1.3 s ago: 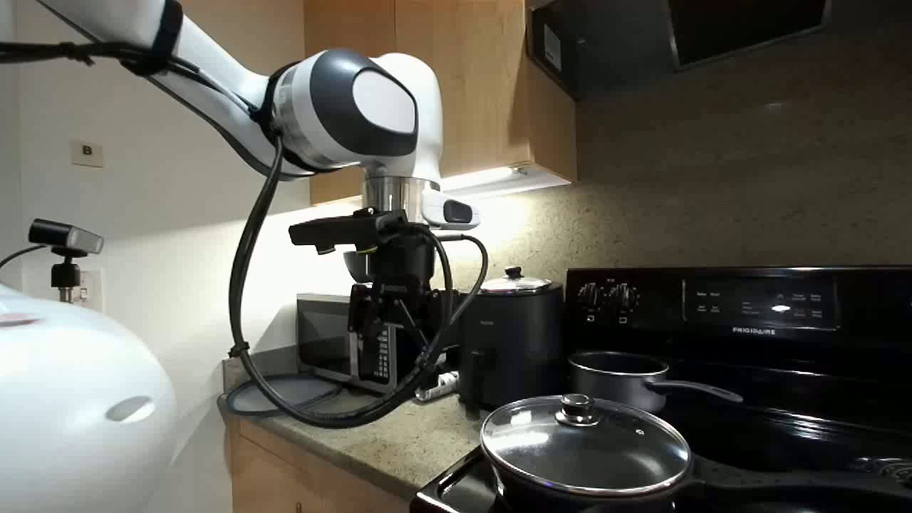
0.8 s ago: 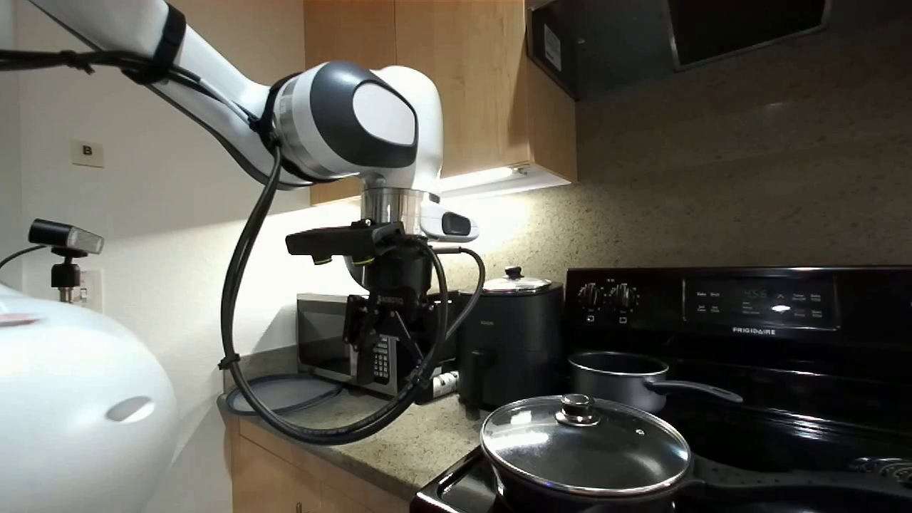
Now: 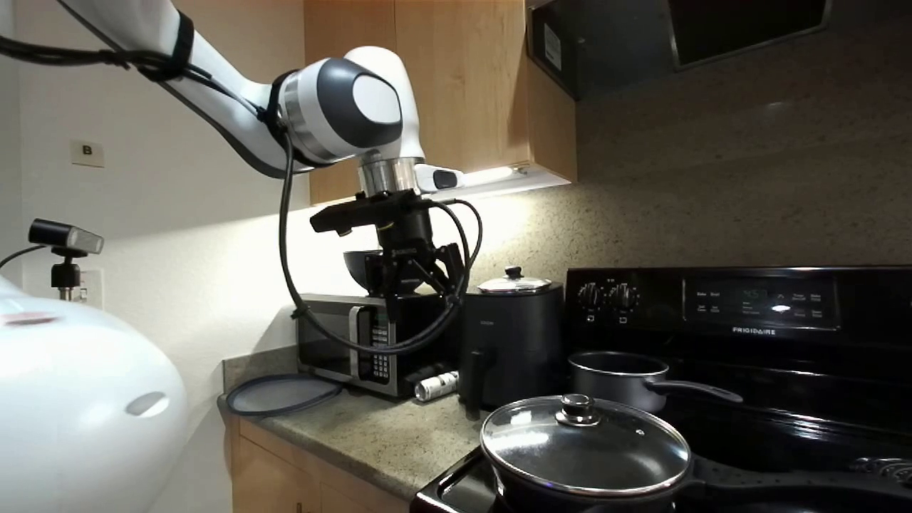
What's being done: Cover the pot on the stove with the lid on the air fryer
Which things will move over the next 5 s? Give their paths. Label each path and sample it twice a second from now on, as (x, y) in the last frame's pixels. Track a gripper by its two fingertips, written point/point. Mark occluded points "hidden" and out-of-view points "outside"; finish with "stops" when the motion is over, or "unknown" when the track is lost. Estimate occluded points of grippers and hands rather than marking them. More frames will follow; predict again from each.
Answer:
gripper: (449, 324)/(399, 325) (455, 288)/(410, 294) (462, 276)/(421, 279) (481, 273)/(446, 272) (487, 272)/(452, 272) (496, 272)/(463, 270) (516, 270)/(485, 267) (518, 271)/(487, 268) (524, 264)/(494, 262) (524, 264)/(494, 263) (527, 273)/(501, 272)

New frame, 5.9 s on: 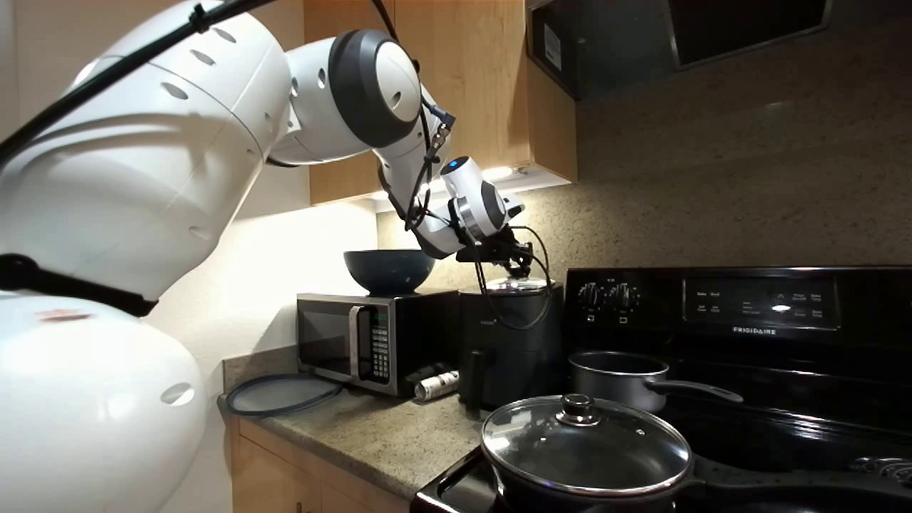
small glass lid with black knob: (517, 282) (525, 279) (539, 280) (549, 289) (557, 308) (568, 317) (576, 324) (596, 332) (608, 337) (612, 345) (617, 356)
gripper: (528, 273)/(513, 272) (539, 270)/(524, 270) (552, 270)/(537, 271) (563, 278)/(549, 277) (567, 300)/(554, 296) (583, 307)/(572, 301) (584, 314)/(574, 309) (607, 331)/(599, 324) (622, 323)/(614, 317) (622, 336)/(615, 329) (621, 346)/(614, 339)

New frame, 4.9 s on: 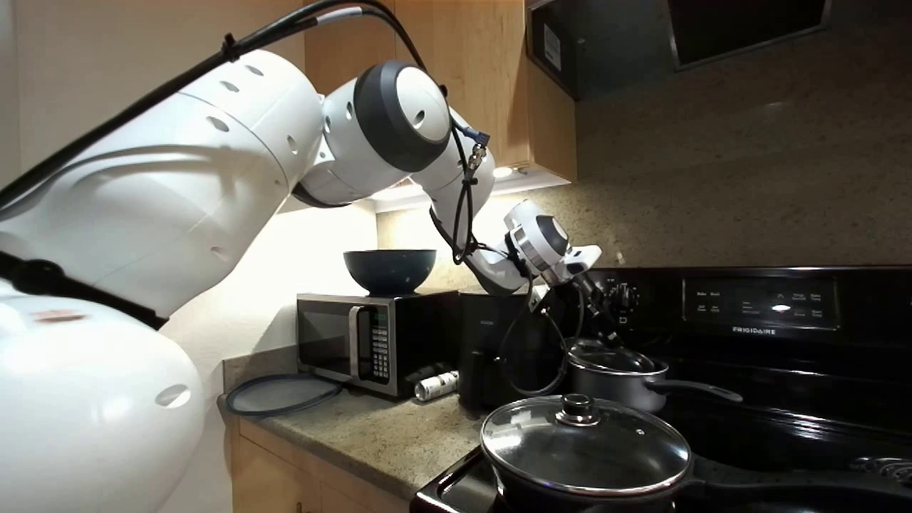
gripper: (620, 345)/(613, 338) (635, 343)/(627, 337) (638, 335)/(631, 332) (632, 340)/(625, 337) (635, 345)/(628, 342) (631, 341)/(624, 338) (631, 342)/(624, 338) (630, 343)/(623, 339) (630, 343)/(623, 339) (628, 346)/(621, 343) (625, 348)/(617, 345)

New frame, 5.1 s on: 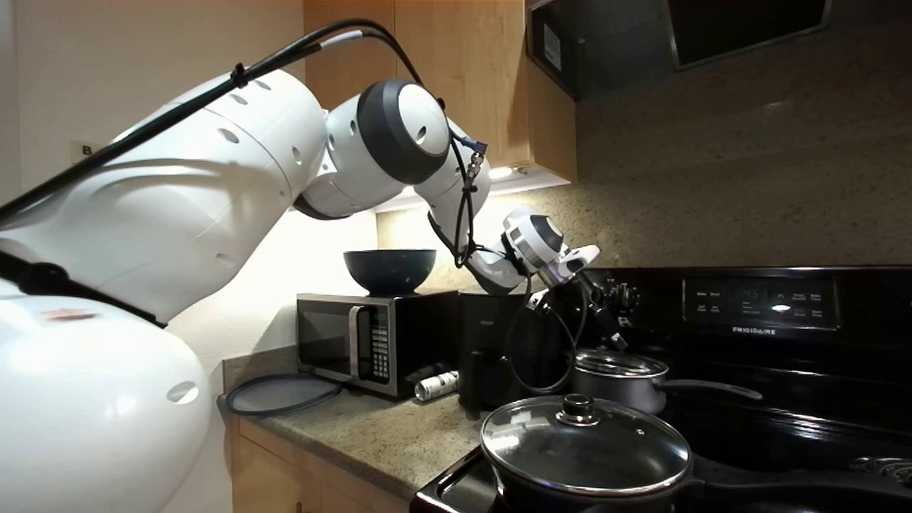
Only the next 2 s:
gripper: (624, 348)/(617, 345) (627, 347)/(619, 343) (632, 349)/(622, 344) (629, 344)/(613, 338) (611, 296)/(594, 292)

